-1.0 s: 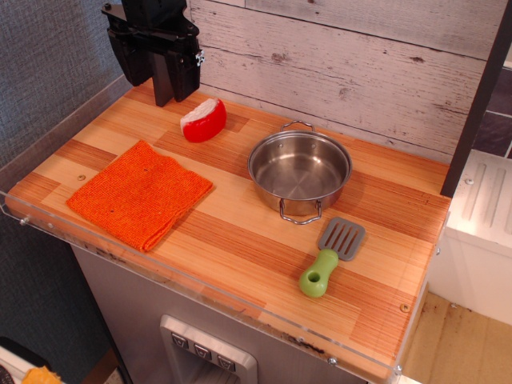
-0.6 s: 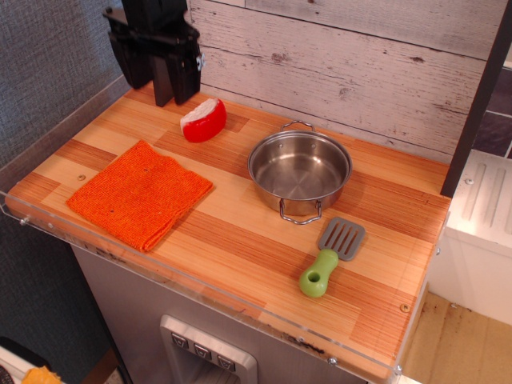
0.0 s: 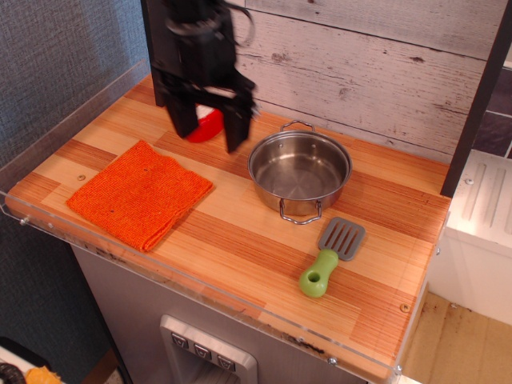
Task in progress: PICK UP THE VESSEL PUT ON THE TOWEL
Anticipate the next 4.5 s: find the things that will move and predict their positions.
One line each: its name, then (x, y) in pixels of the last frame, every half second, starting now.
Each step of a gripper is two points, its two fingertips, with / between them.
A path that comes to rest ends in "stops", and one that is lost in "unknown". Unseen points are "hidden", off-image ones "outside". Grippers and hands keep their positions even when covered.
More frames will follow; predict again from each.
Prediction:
steel pot with two handles: (299, 172) (300, 173) (311, 183) (306, 185) (274, 122) (168, 140) (134, 162) (130, 178) (126, 182) (126, 182)
grey spatula with green handle: (332, 256) (332, 256) (334, 258) (341, 262) stops
black robot gripper: (185, 134)/(234, 150) (231, 174)/(274, 191) (249, 186)/(274, 195) (250, 171)/(261, 176) (214, 116)/(225, 121) (114, 131)/(125, 137) (84, 150)/(96, 156) (77, 157)/(99, 162) (67, 114)/(115, 126) (109, 101)/(159, 118)

